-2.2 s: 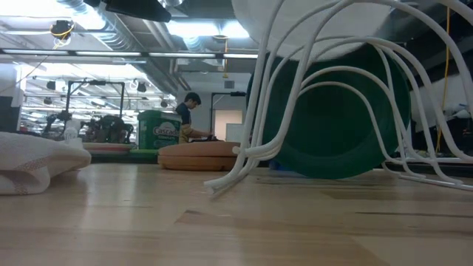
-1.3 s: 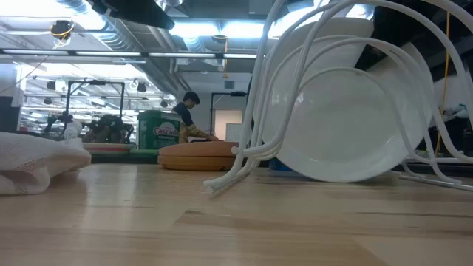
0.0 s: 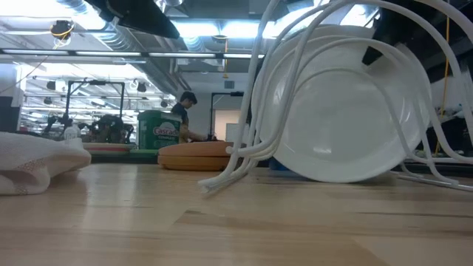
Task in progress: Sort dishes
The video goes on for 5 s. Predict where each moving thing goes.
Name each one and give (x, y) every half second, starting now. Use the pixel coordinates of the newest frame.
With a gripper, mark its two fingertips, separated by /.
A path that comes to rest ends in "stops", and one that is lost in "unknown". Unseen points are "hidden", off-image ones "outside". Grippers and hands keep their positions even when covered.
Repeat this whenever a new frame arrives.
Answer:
white plate: (344, 103) (334, 110) stops
pink plate: (201, 149) (201, 149) (201, 149) (201, 149) (201, 149) (200, 152) (200, 152) (200, 152) (199, 152) (199, 146) (199, 112)
robot's left gripper: (172, 35)/(179, 36) (173, 36)/(179, 36) (172, 44)/(177, 44) (180, 105)/(184, 109) (200, 136)/(203, 140) (207, 141)/(211, 144) (209, 141)/(213, 143) (208, 151)/(211, 155) (208, 154)/(208, 155) (211, 146)/(211, 146) (208, 103)/(208, 103)
robot's right gripper: (362, 57)/(360, 63) (366, 34)/(364, 42) (375, 19)/(372, 28) outside/(363, 1) outside outside outside stops

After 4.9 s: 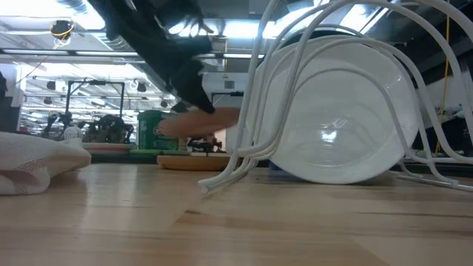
pink plate: (200, 122) (196, 69) (204, 20) (205, 18) (205, 18) (203, 13) (204, 4) (214, 2) (228, 0) hidden hidden
robot's left gripper: (211, 112)/(212, 112) (202, 59)/(202, 59) (213, 4)/(213, 4) (213, 3)/(213, 3) (213, 3)/(213, 3) outside outside outside outside outside (166, 0)/outside
robot's right gripper: outside outside outside outside outside/(241, 1) outside/(236, 4) (234, 5)/(235, 6) (237, 6)/(238, 6) outside outside outside

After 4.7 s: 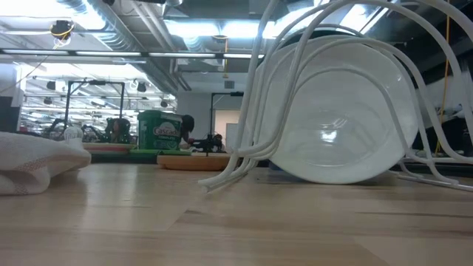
pink plate: hidden hidden (313, 0) (322, 33) (330, 66) (338, 95) (349, 104) (360, 112) (372, 112) (368, 111) (363, 110)
white wire dish rack: (345, 92) (345, 92) (345, 92) (345, 92) (345, 92) (345, 92) (346, 92) (347, 92) (358, 83) (353, 85) (348, 88)
robot's left gripper: (166, 0)/outside (166, 0)/outside (166, 0)/outside (166, 0)/outside (166, 1)/outside (166, 1)/outside (170, 7)/(171, 5) stops
robot's right gripper: outside outside outside outside (342, 11)/(342, 11) (362, 41)/(363, 41) (380, 64)/(383, 62) (387, 64)/(390, 61) (392, 49)/(394, 47) (404, 55)/(405, 54) (394, 55)/(395, 55)

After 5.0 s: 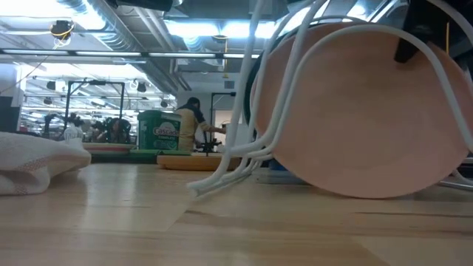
orange divided plate: (198, 163) (198, 163) (198, 163) (198, 163) (198, 163) (198, 163) (192, 139) (182, 100) (175, 51) (171, 13) (170, 16)
robot's left gripper: (171, 9)/(172, 6) (171, 9)/(172, 7) (171, 9)/(172, 7) (168, 42)/(169, 41) (178, 110)/(180, 111) (192, 155)/(192, 160) (191, 167)/(191, 170) (189, 148)/(189, 148) (188, 65)/(188, 65) (198, 5)/(198, 5) (198, 8)/(198, 8)
robot's right gripper: (394, 55)/(395, 55) (404, 57)/(404, 57) (409, 39)/(408, 40) (413, 22)/(411, 24) outside outside outside outside outside outside outside

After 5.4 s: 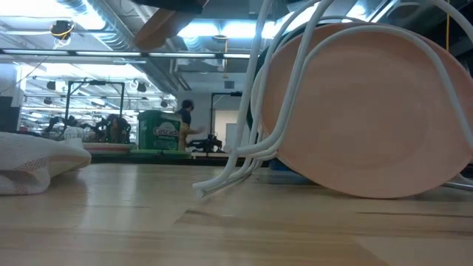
robot's left gripper: (199, 10)/(200, 10) (198, 18)/(198, 18) (198, 19)/(198, 19) (201, 21)/(202, 21) (201, 22)/(201, 22) (202, 21)/(203, 21) (201, 17)/(206, 18) outside outside outside outside
robot's right gripper: outside outside outside outside outside/(213, 8) (205, 5)/(209, 9) (208, 6)/(212, 9) outside outside outside outside

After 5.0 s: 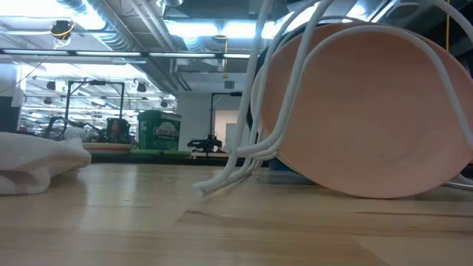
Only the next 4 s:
pink plate: (367, 110) (367, 110) (367, 110) (367, 110) (367, 110) (367, 110) (371, 110) (379, 109) (385, 108)
orange divided plate: hidden hidden hidden hidden hidden hidden hidden (386, 0) (412, 22)
white wire dish rack: (351, 89) (351, 89) (351, 89) (351, 89) (351, 89) (351, 89) (354, 88) (362, 88) (366, 88)
robot's left gripper: outside outside outside outside (205, 36)/(205, 35) (199, 57)/(199, 56) stops

